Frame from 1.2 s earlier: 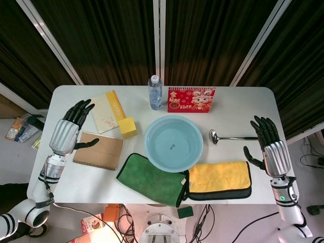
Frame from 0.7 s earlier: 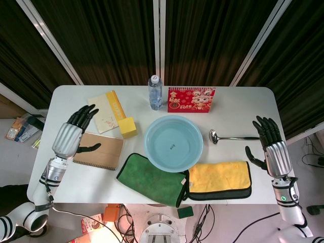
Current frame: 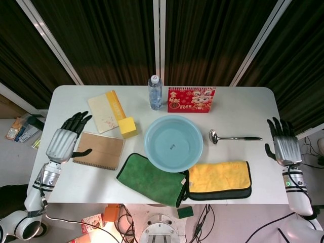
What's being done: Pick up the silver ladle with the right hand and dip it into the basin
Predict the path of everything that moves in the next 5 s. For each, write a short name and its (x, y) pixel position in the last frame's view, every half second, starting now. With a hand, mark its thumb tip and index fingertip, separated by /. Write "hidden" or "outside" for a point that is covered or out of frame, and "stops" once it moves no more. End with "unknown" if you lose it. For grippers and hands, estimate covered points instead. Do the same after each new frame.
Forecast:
left robot hand: (92, 150)/(92, 116) (87, 152)/(87, 118) (86, 151)/(87, 119) (87, 152)/(88, 119) stops
right robot hand: (266, 144)/(268, 120) (257, 144)/(256, 124) (247, 143)/(245, 129) (241, 141)/(239, 132) (239, 141)/(238, 134) (238, 141)/(237, 135) (238, 141)/(238, 136) (239, 140)/(239, 136) (240, 139)/(241, 136) stops

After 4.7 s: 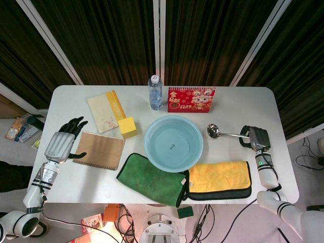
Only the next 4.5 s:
silver ladle: (236, 135) (236, 134) (235, 129) (225, 126) (204, 134) (195, 134) (189, 137) (188, 140) (191, 139) (192, 135)
left robot hand: (86, 153)/(88, 121) (86, 153)/(87, 121) (85, 153)/(86, 121) (83, 153)/(84, 121) (82, 152)/(83, 120) (81, 152)/(80, 120) (79, 151)/(78, 119) stops
right robot hand: (240, 138)/(241, 135) (241, 136)/(242, 134) (240, 132)/(241, 129) (231, 129)/(232, 126) (210, 134)/(209, 131) (202, 136)/(199, 130) (196, 138)/(193, 132) (195, 139)/(192, 133) (198, 138)/(196, 132) (200, 135)/(197, 129)

